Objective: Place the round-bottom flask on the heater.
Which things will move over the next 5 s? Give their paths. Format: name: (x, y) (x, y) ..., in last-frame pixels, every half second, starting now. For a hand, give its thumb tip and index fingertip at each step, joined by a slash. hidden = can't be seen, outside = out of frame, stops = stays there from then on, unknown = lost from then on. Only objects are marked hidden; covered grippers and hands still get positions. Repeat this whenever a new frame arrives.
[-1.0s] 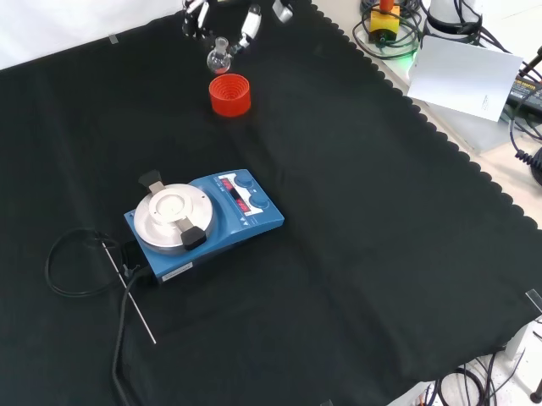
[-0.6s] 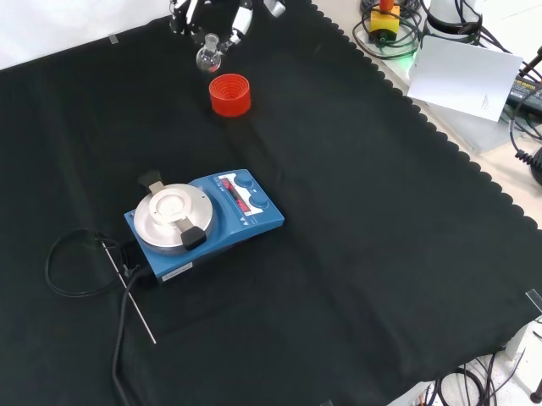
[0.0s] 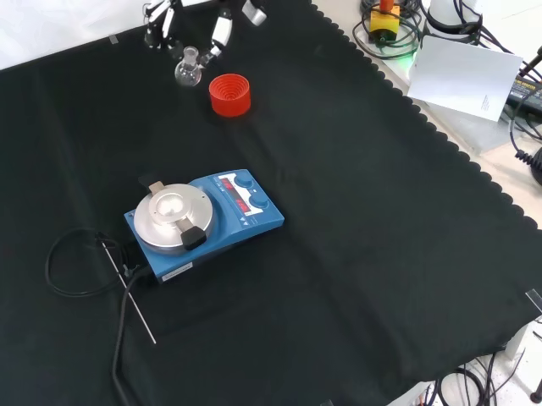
round-bottom glass flask: (188, 69) (177, 92) (174, 115) (172, 134) (171, 152) (169, 170) (169, 182) (167, 189) (167, 195) stops
five-fingered robot hand: (200, 63)/(180, 55) (189, 85)/(169, 78) (185, 107)/(163, 100) (185, 127)/(162, 121) (184, 144)/(160, 139) (182, 162)/(157, 158) (182, 174)/(155, 171) (181, 181)/(152, 179) (181, 188)/(151, 186) (181, 191)/(152, 189) (177, 184)/(140, 187)

